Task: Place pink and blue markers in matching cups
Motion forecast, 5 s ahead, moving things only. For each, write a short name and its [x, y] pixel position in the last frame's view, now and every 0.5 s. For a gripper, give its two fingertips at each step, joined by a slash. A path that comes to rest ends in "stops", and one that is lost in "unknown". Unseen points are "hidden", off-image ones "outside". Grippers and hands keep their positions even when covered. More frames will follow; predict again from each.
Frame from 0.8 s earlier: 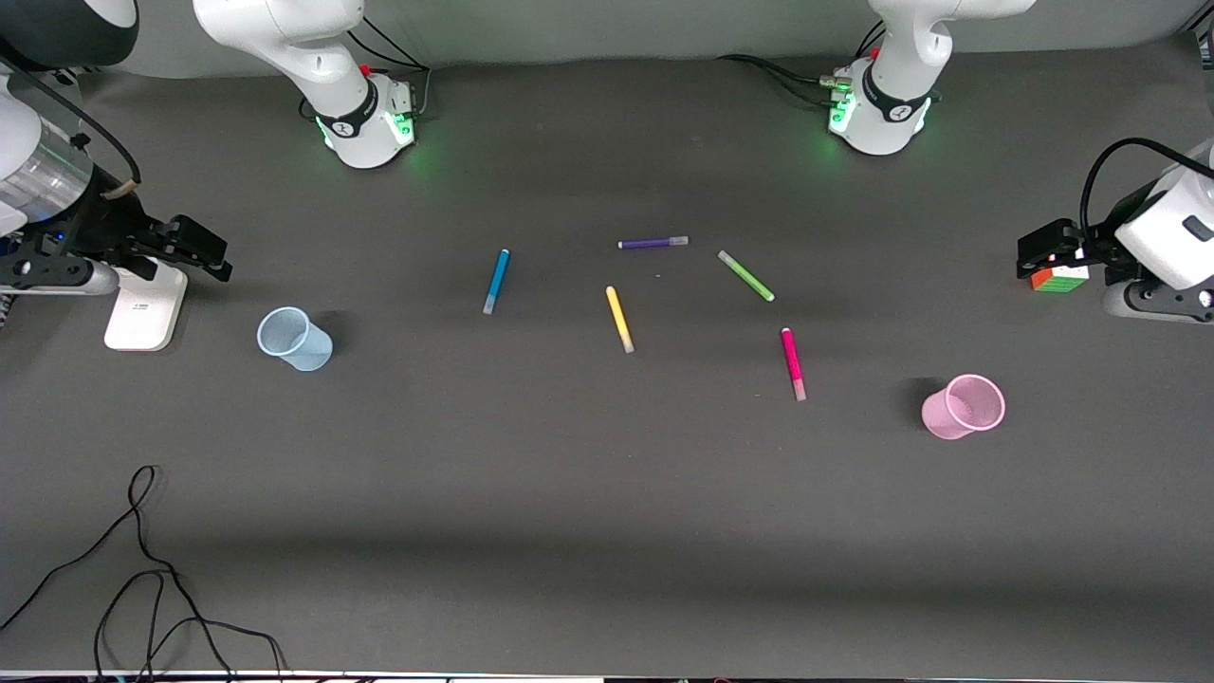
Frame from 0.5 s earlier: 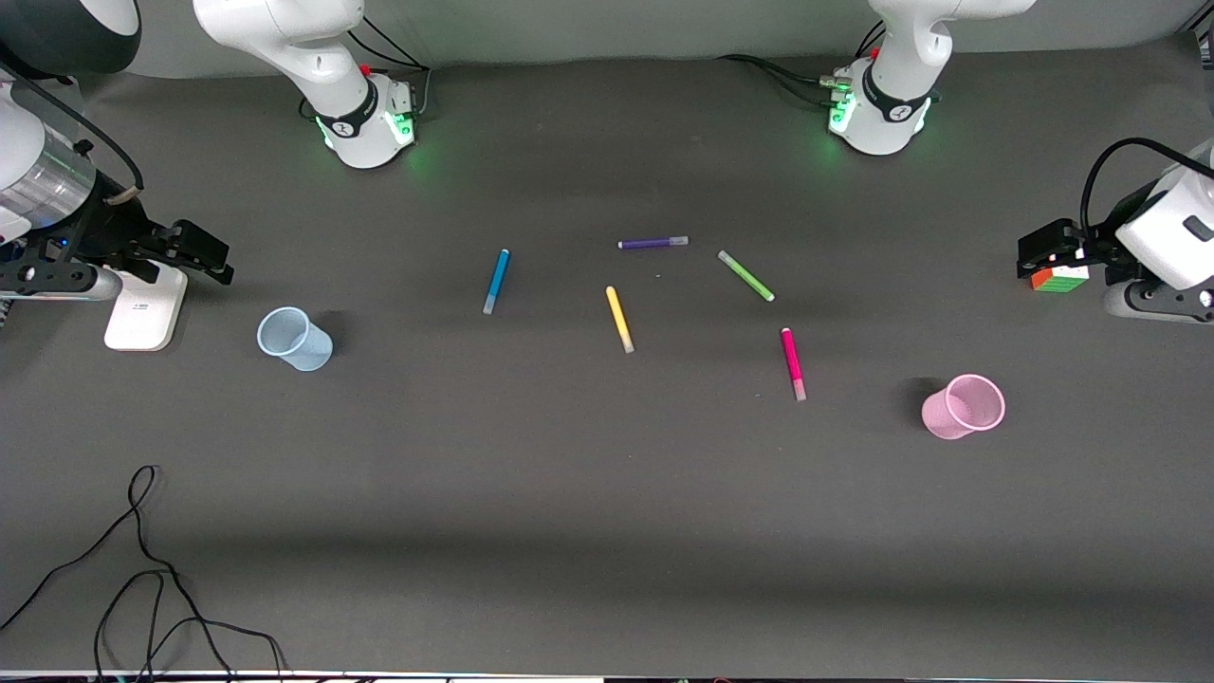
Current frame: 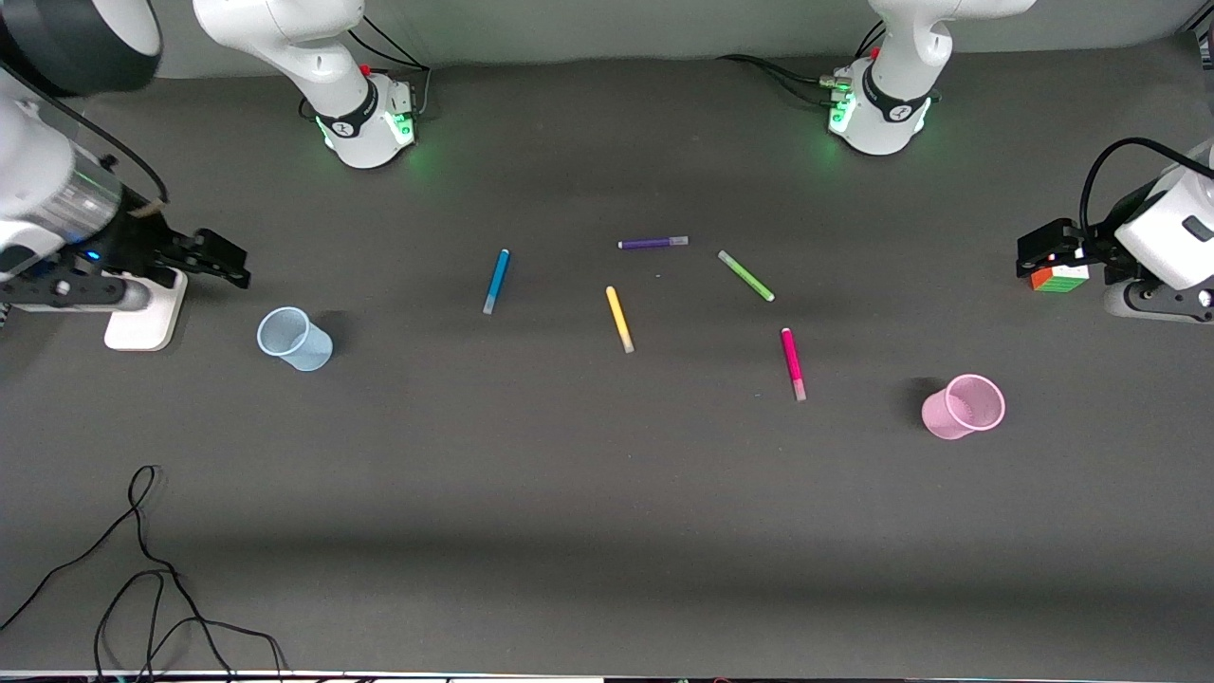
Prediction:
blue marker: [497, 281] [497, 281] [497, 281] [497, 281] [497, 281] [497, 281] [498, 281] [500, 282] [494, 283] [435, 283] [377, 283]
pink marker: [793, 362] [793, 362] [793, 362] [793, 362] [793, 362] [793, 363] [794, 364] [795, 366] [807, 367] [898, 362] [989, 356]
robot's left gripper: [1022, 270]/[1103, 276] [936, 268]/[1011, 269] [816, 263]/[884, 266] [807, 275]/[868, 276] [777, 314]/[830, 312] [760, 332]/[808, 331] [769, 340]/[812, 338] [782, 346]/[794, 346] [790, 351]/[799, 350] [887, 347]/[898, 346] [1005, 330]/[1017, 330]
robot's right gripper: [179, 282]/[247, 282] [302, 294]/[359, 295] [409, 285]/[460, 294] [446, 298]/[492, 308] [454, 297]/[499, 309] [460, 294]/[503, 306] [468, 295]/[501, 304] [485, 295]/[500, 299] [490, 296]/[497, 298] [465, 290]/[473, 292] [375, 297]/[384, 299]

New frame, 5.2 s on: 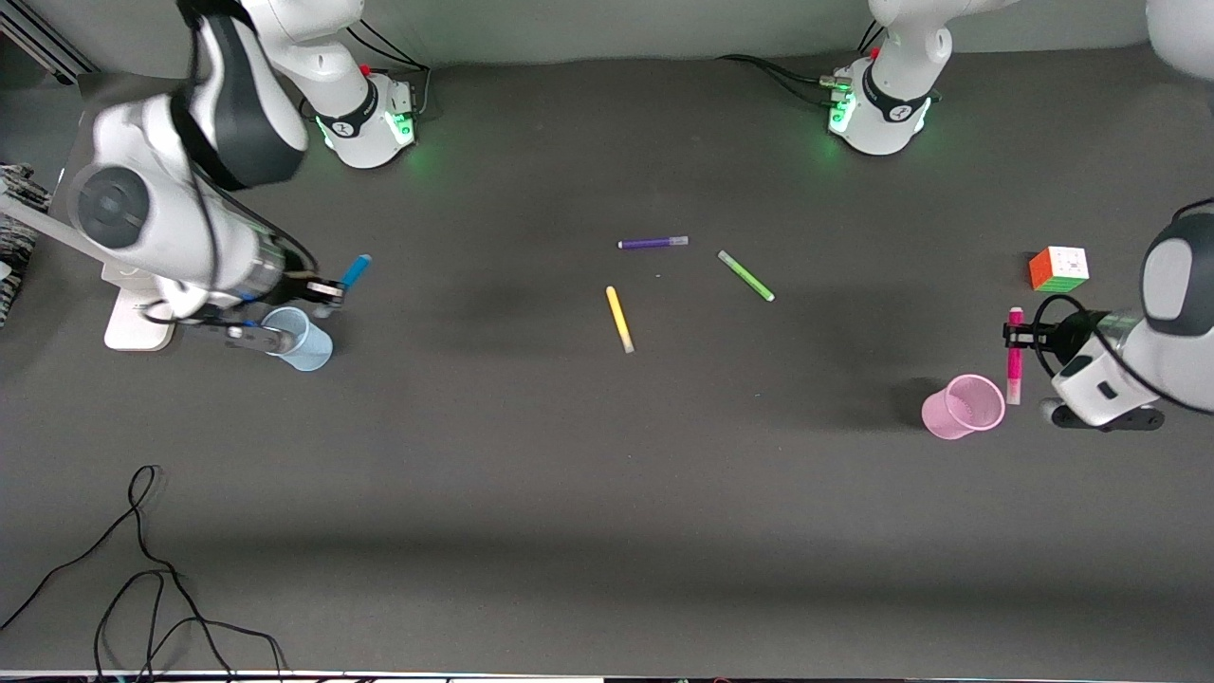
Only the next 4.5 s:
blue marker: [343, 285] [262, 294] [240, 320] [268, 336] [284, 340] stops
pink marker: [1015, 355] [993, 369] [977, 378] [968, 395] stops
robot's left gripper: [1008, 330]/[1019, 330] [988, 347]/[999, 348] [972, 353]/[990, 354] [978, 366]/[1037, 368] [1017, 341]/[1088, 345] [1037, 303]/[1115, 306] [1024, 272]/[1103, 277] [1033, 255]/[1114, 261] stops
robot's right gripper: [329, 299]/[339, 301] [245, 301]/[256, 301] [228, 330]/[238, 330] [258, 348]/[268, 347] [257, 344]/[279, 342] [232, 333]/[285, 330] [202, 313]/[260, 309] [142, 267]/[211, 260] [139, 302]/[210, 294] [138, 312]/[209, 305]

